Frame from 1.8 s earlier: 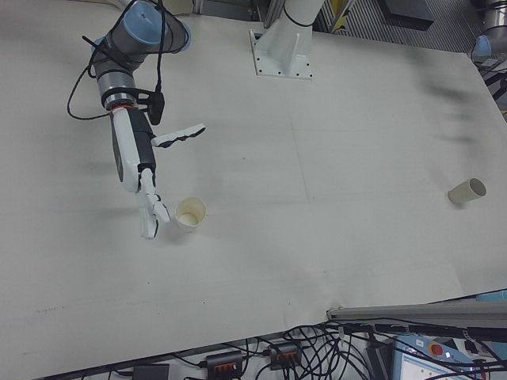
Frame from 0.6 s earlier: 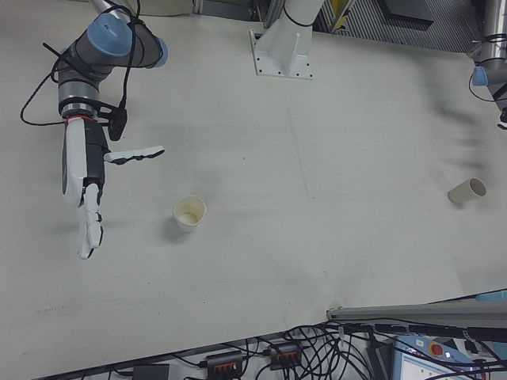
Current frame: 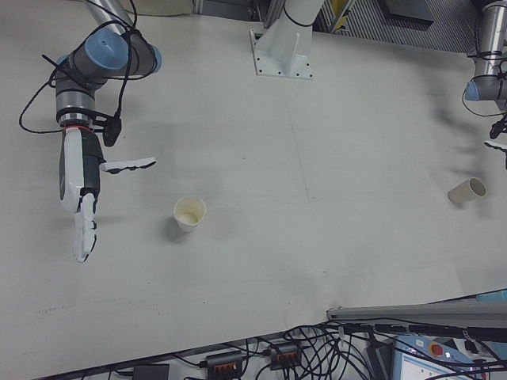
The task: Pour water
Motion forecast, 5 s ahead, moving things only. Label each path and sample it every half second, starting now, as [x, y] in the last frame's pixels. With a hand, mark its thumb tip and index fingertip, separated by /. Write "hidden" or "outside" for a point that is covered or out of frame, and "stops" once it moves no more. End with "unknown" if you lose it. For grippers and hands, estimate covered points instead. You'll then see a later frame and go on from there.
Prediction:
beige paper cup: [467, 191] [467, 191] [467, 191] [467, 191] [467, 191] [469, 189] [471, 188] [473, 187] [477, 185] stops
left robot hand: [155, 161]/[89, 252] [155, 162]/[90, 252] [154, 163]/[92, 253] [154, 163]/[93, 253] [155, 163]/[95, 253] [156, 164]/[98, 253] [158, 165]/[101, 253] [160, 166]/[104, 253] [164, 171]/[113, 254] [177, 176]/[133, 254] [195, 182]/[158, 254]
right robot hand: [484, 142]/[505, 187] [475, 152]/[505, 198] [465, 161]/[502, 210] [460, 166]/[494, 215] [458, 168]/[484, 214] [457, 172]/[480, 208] [456, 175]/[477, 201] [455, 179]/[473, 195] [458, 175]/[478, 192] stops

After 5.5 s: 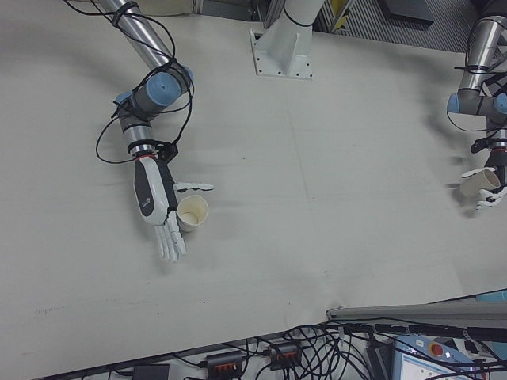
white paper cup: [192, 213] [194, 212] [199, 210] [204, 208] [207, 204] [209, 199] [215, 194] [223, 189] [249, 172] [275, 155] [295, 141]
beige paper cup: [479, 184] [479, 184] [479, 184] [479, 184] [479, 184] [479, 184] [474, 186] [466, 187] [418, 173] [369, 160] [329, 149]
left robot hand: [213, 188]/[184, 253] [215, 184]/[190, 249] [218, 185]/[199, 240] [222, 190]/[210, 227] [223, 190]/[212, 222] [223, 190]/[213, 217] [229, 182]/[222, 216] [237, 174]/[232, 214] [260, 160]/[262, 197] [283, 145]/[292, 181] [303, 132]/[318, 165]
right robot hand: [461, 177]/[480, 191] [461, 177]/[480, 191] [461, 177]/[480, 191] [461, 177]/[480, 191] [461, 177]/[480, 191] [461, 177]/[480, 191] [455, 178]/[474, 193] [445, 179]/[465, 194] [400, 164]/[413, 179] [355, 150]/[361, 165] [318, 138]/[318, 153]

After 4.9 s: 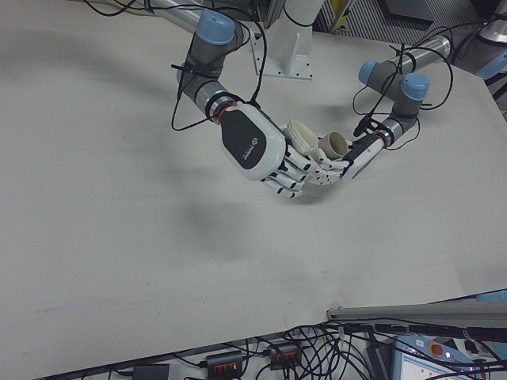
white paper cup: [295, 141] hidden hidden hidden hidden hidden [225, 175] [196, 188] [163, 204] [158, 207] [153, 210]
beige paper cup: [330, 149] [324, 148] [319, 147] [313, 146] [340, 157] [370, 169] [401, 181] [429, 184] [454, 185] [457, 186] [460, 186]
left robot hand: [302, 134]/[317, 167] [309, 126]/[321, 156] [317, 118]/[325, 145] [325, 110]/[328, 134] [298, 123]/[302, 153] [266, 138]/[272, 176] [235, 153]/[242, 199] [204, 170]/[205, 216] [177, 186]/[168, 230] [172, 189]/[164, 232] [168, 192]/[159, 234]
right robot hand: [318, 139]/[319, 153] [314, 138]/[313, 153] [310, 137]/[307, 153] [305, 136]/[300, 154] [330, 147]/[329, 164] [358, 158]/[362, 175] [386, 170]/[395, 187] [413, 175]/[425, 191] [438, 178]/[450, 192] [442, 178]/[455, 192] [446, 179]/[459, 192]

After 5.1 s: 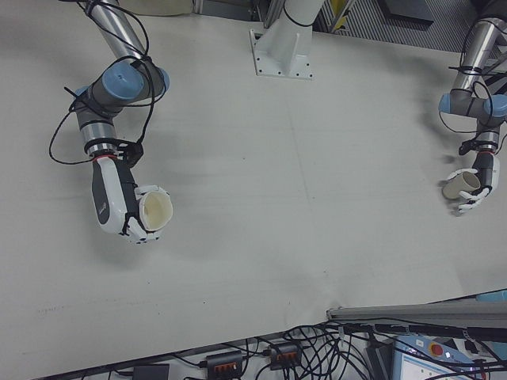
white paper cup: [152, 211] [152, 211] [151, 211] [149, 211] [147, 212] [144, 210] [141, 208] [137, 206] [128, 209] [123, 211] [140, 211]
left robot hand: [166, 193]/[158, 235] [166, 193]/[157, 235] [166, 193]/[157, 235] [164, 194]/[154, 236] [162, 195]/[152, 237] [160, 193]/[149, 235] [157, 191]/[145, 232] [154, 189]/[141, 230] [147, 195]/[135, 230] [144, 198]/[131, 231] [156, 181]/[141, 234]
right robot hand: [448, 179]/[460, 192] [449, 178]/[462, 200] [451, 177]/[464, 207] [451, 173]/[475, 210] [452, 169]/[486, 213] [455, 166]/[493, 212] [458, 164]/[498, 210] [461, 162]/[503, 207] [464, 154]/[505, 198] [466, 147]/[505, 190] [468, 147]/[505, 188]

